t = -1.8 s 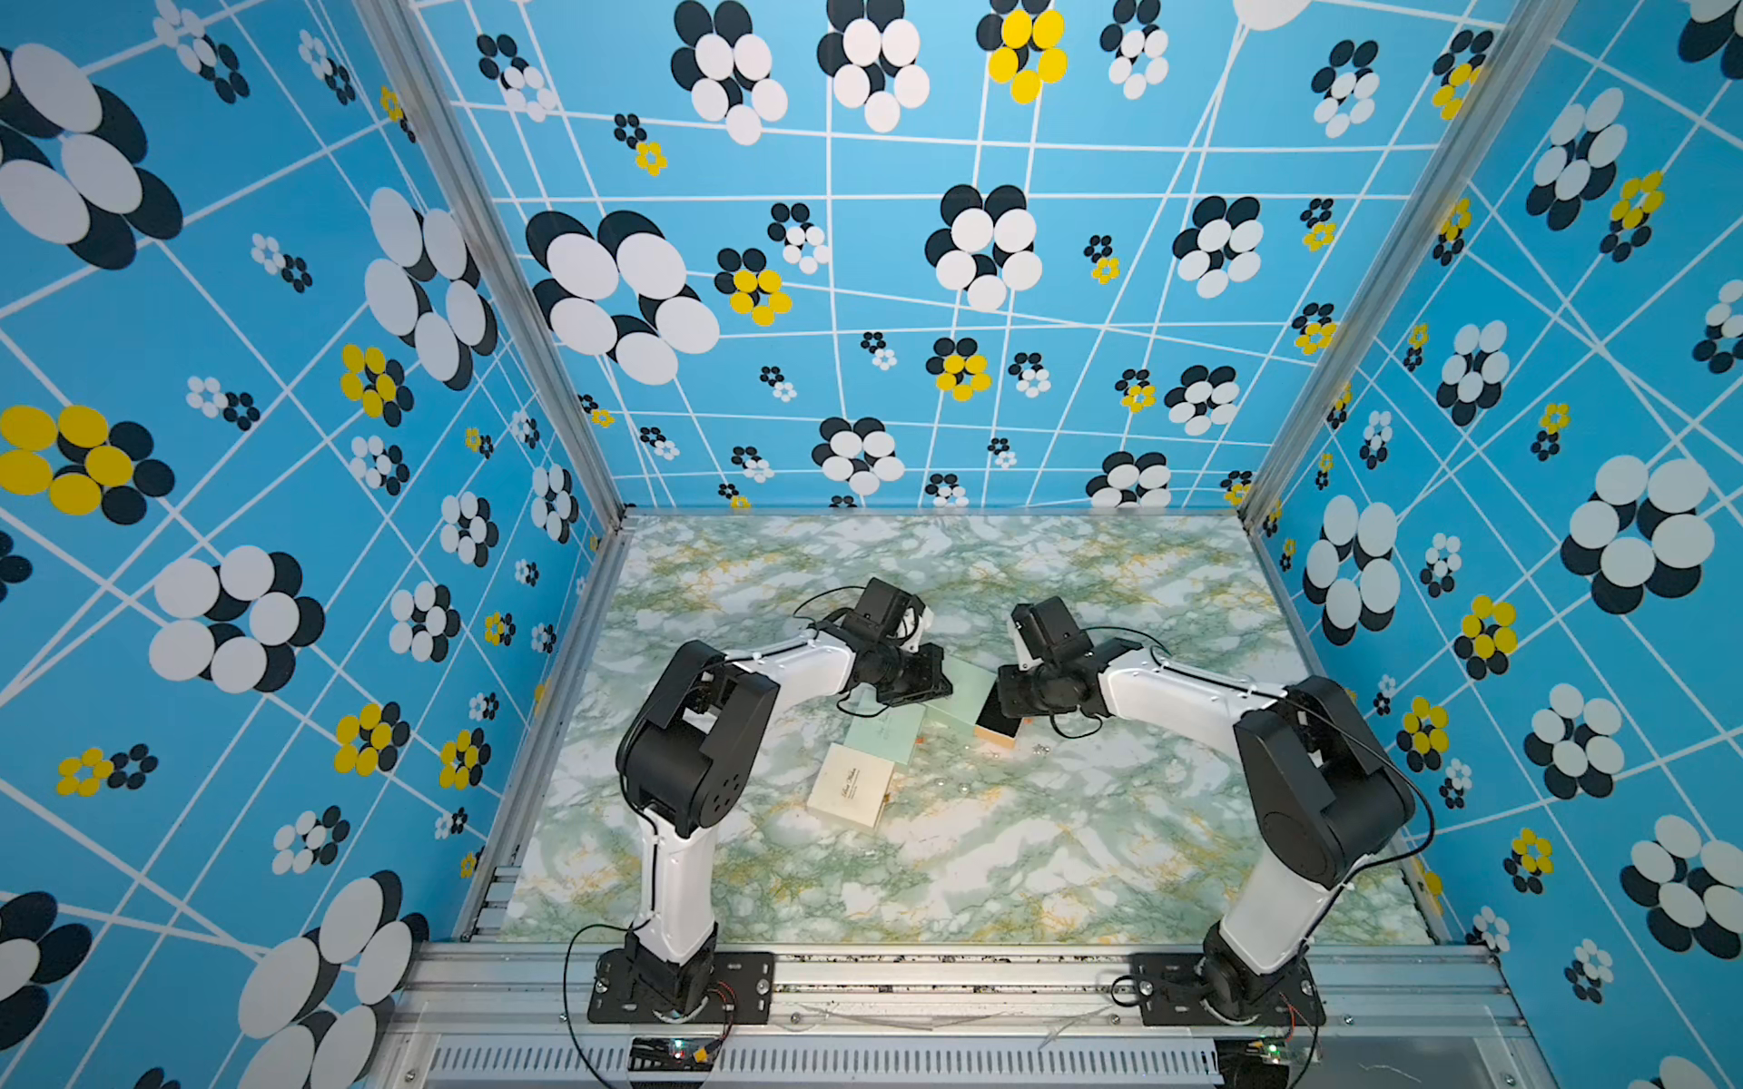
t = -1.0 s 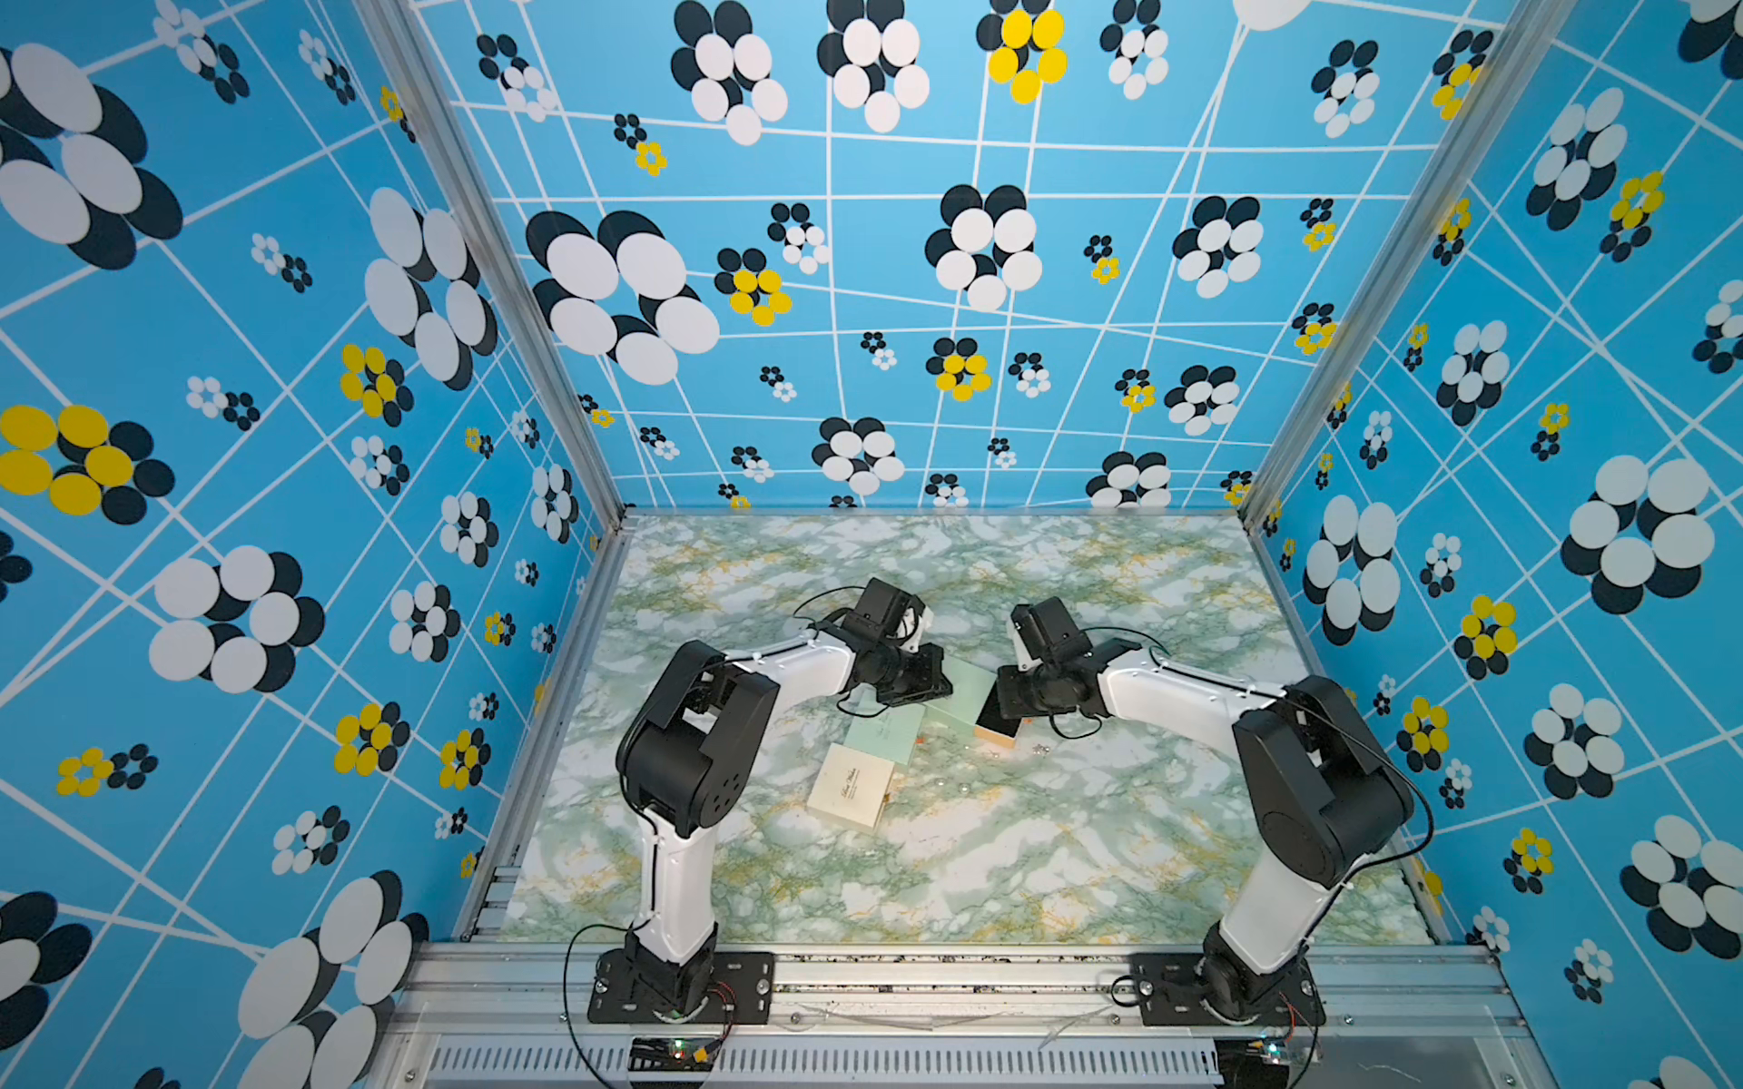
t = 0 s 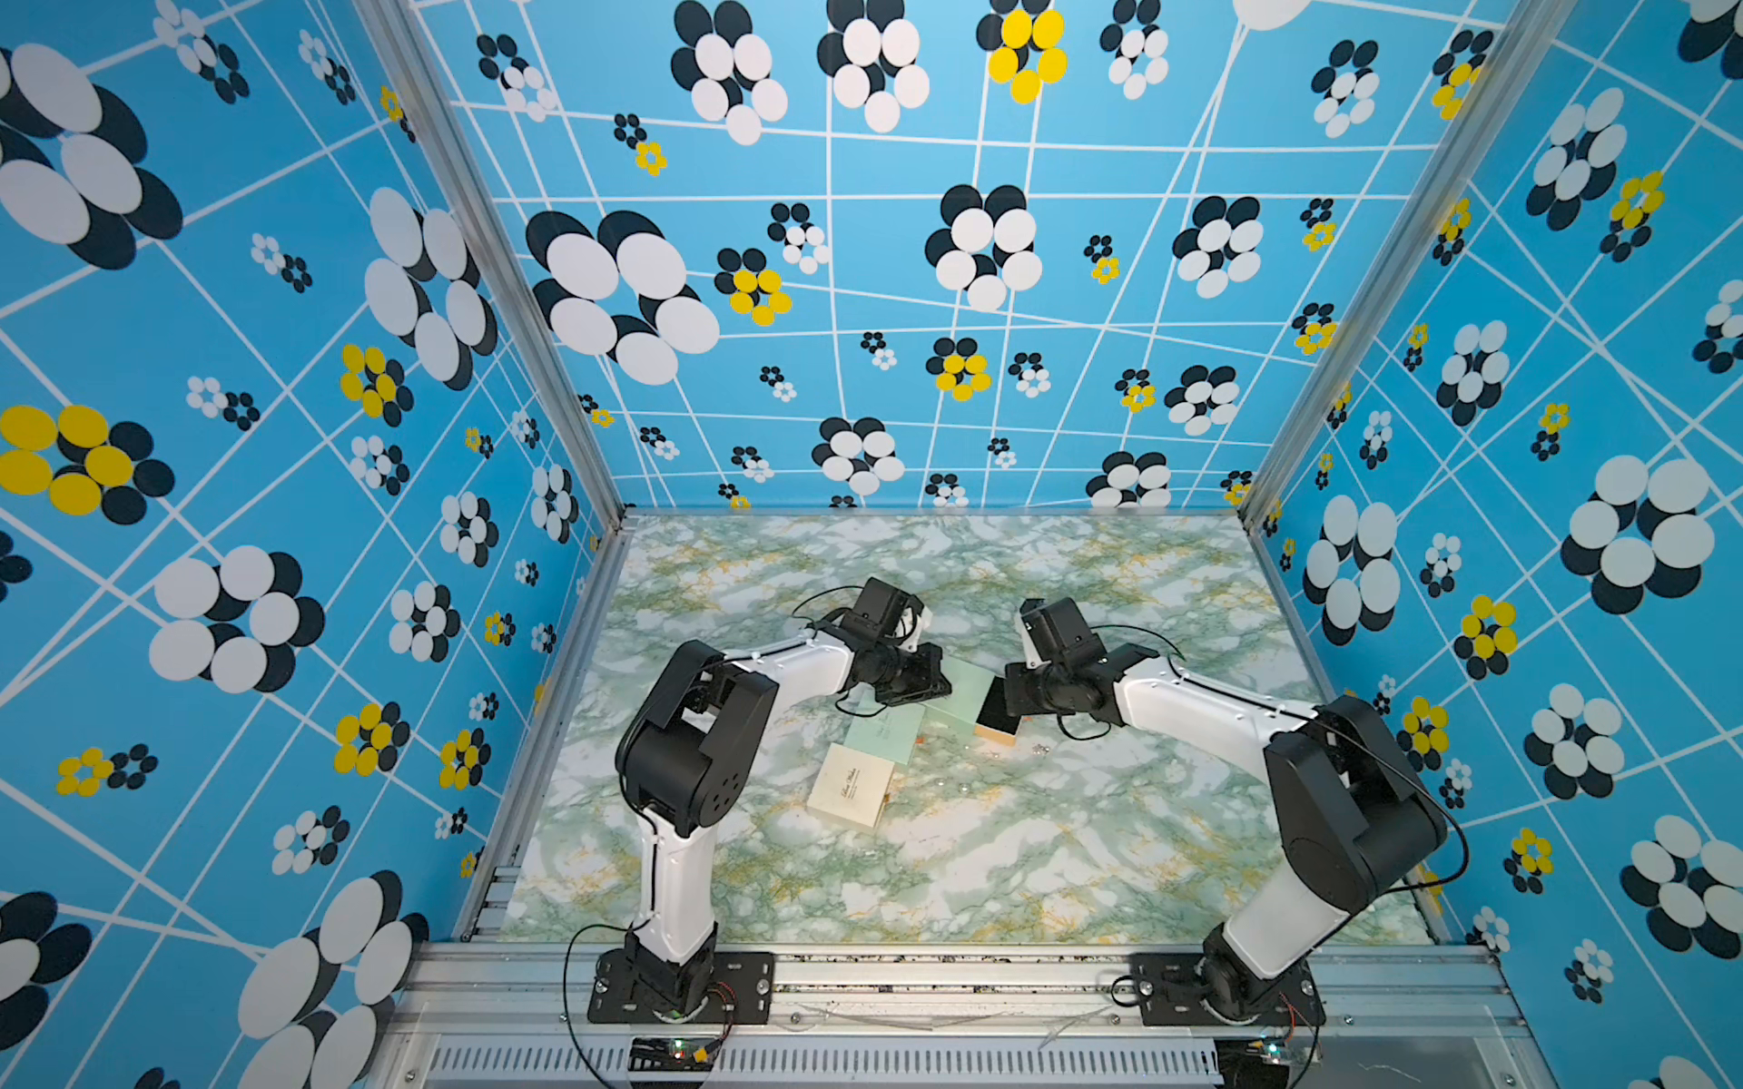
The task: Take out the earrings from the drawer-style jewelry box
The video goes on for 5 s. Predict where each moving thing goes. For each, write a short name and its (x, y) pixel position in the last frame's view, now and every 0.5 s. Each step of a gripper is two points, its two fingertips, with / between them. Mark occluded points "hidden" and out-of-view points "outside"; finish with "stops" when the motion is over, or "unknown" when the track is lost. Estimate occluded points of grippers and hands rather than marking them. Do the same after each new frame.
robot's left gripper: (949, 690)/(949, 690) (948, 691)/(949, 691) (948, 690)/(949, 690) (948, 691)/(948, 691) (948, 691)/(948, 691) (948, 691)/(948, 691) (945, 691)/(945, 691) (939, 689)/(940, 689) (918, 668)/(919, 667) stops
robot's right gripper: (1012, 691)/(1015, 691) (1035, 698)/(1038, 698) (1048, 727)/(1051, 727) (1042, 729)/(1056, 729) (1008, 679)/(1021, 680) (998, 703)/(1011, 705) (1001, 695)/(1014, 696) (1002, 700)/(1014, 701) (1001, 702)/(1014, 703) (1015, 682)/(1027, 684) (1020, 705)/(1033, 708)

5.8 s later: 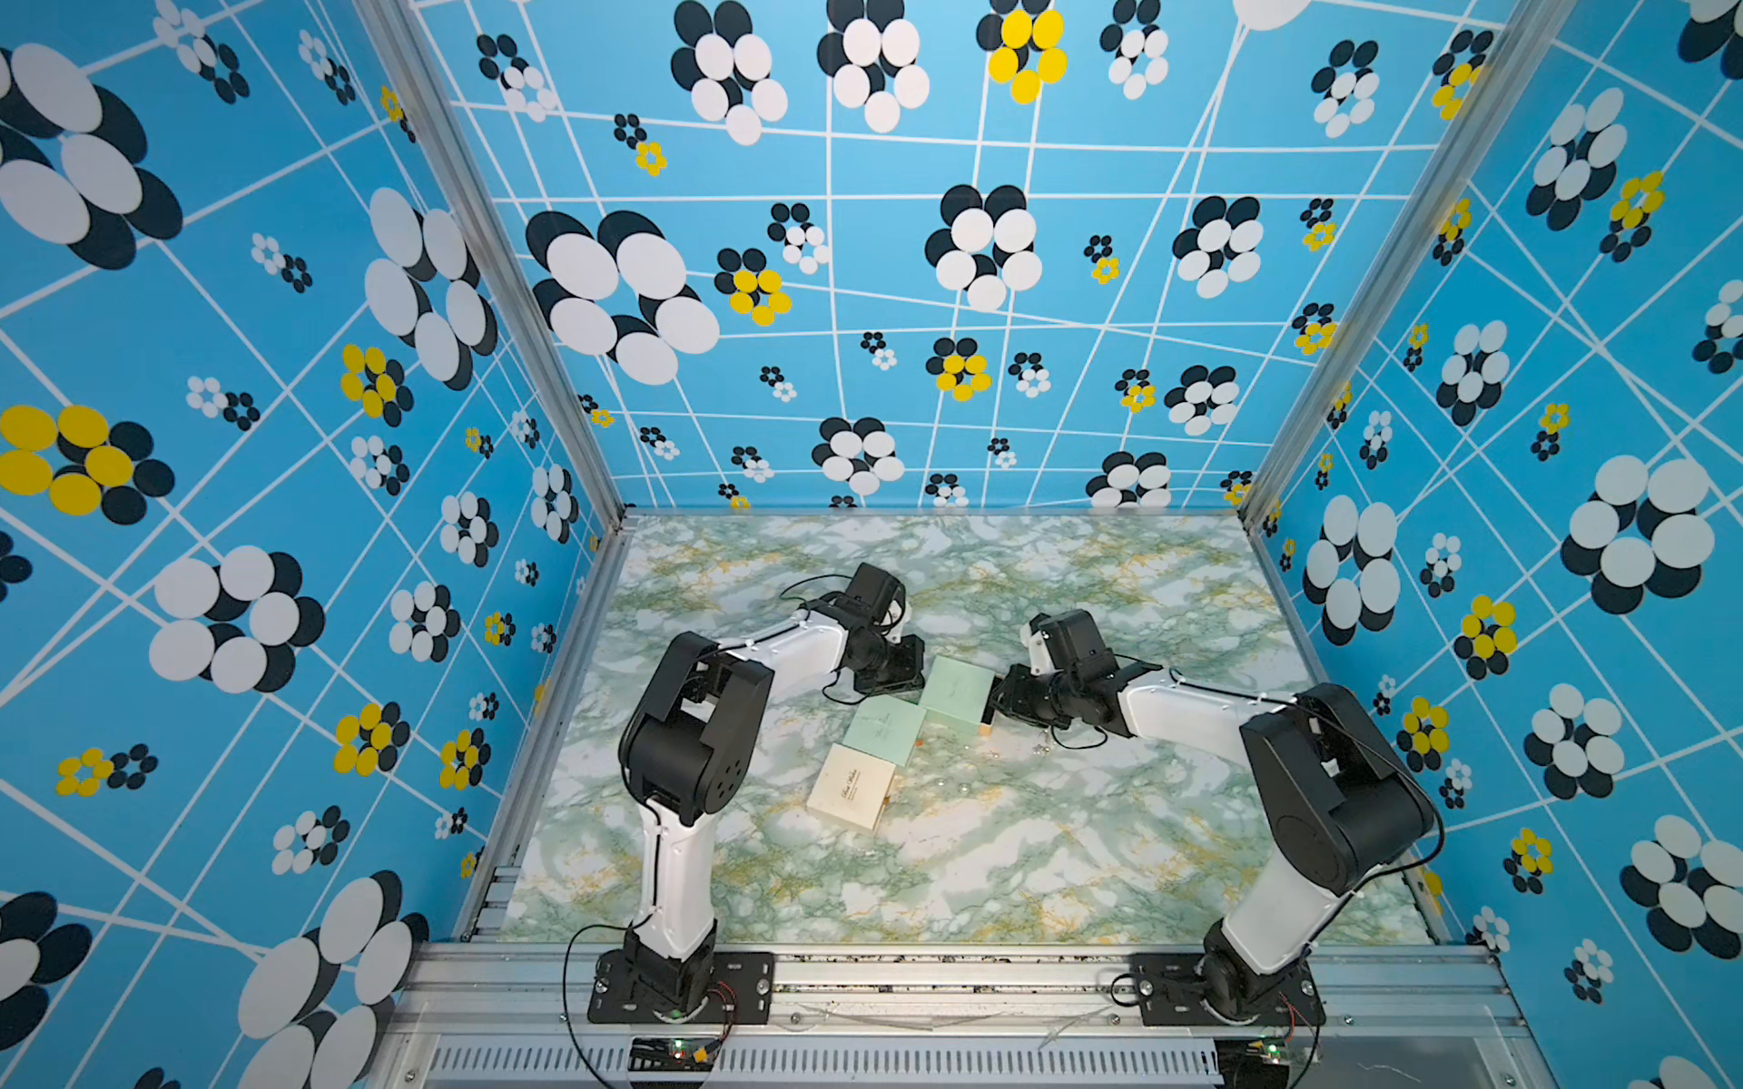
robot's left gripper: (925, 683)/(925, 683) (919, 681)/(919, 681) (921, 682)/(921, 682) (922, 683)/(923, 683) (923, 682)/(924, 682) (892, 642)/(893, 642) (822, 626)/(845, 624) (737, 641)/(803, 631) (691, 655)/(760, 648) (693, 665)/(758, 663) (705, 659)/(767, 660)
robot's right gripper: (989, 700)/(1000, 704) (982, 692)/(992, 696) (984, 691)/(995, 695) (986, 699)/(998, 704) (974, 692)/(985, 699) (1000, 689)/(1015, 694) (1071, 656)/(1119, 657) (1131, 658)/(1199, 661) (1133, 662)/(1198, 666) (1151, 646)/(1220, 658) (1153, 644)/(1221, 657)

